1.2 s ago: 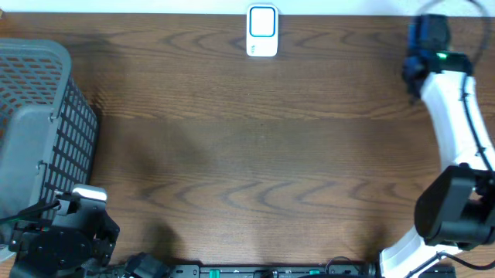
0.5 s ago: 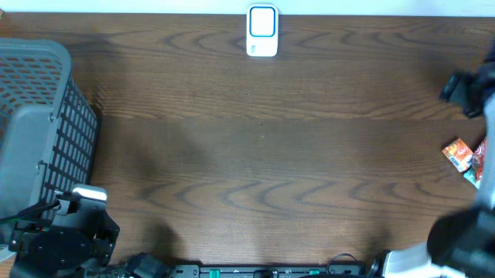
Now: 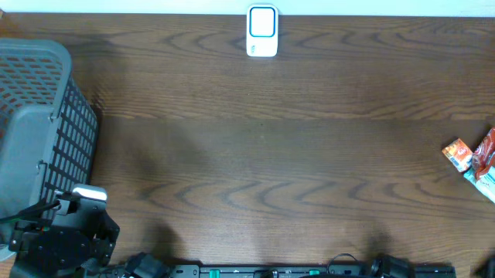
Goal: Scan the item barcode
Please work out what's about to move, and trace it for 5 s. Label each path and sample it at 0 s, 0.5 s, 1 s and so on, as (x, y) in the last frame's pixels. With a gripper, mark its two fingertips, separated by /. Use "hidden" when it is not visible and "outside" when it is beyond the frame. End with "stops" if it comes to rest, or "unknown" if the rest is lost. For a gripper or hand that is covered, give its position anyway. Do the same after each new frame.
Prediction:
robot's left gripper: (46, 200)/(101, 210) (46, 200)/(101, 210) (46, 201)/(100, 210) (46, 200)/(101, 210) (46, 200)/(101, 210) (46, 200)/(101, 210) (46, 200)/(100, 210) (101, 149)/(151, 156) (133, 149)/(172, 152) (137, 156)/(173, 157) (134, 157)/(170, 157)
robot's right gripper: outside outside outside (418, 146)/(462, 154) (374, 150)/(408, 160) stops

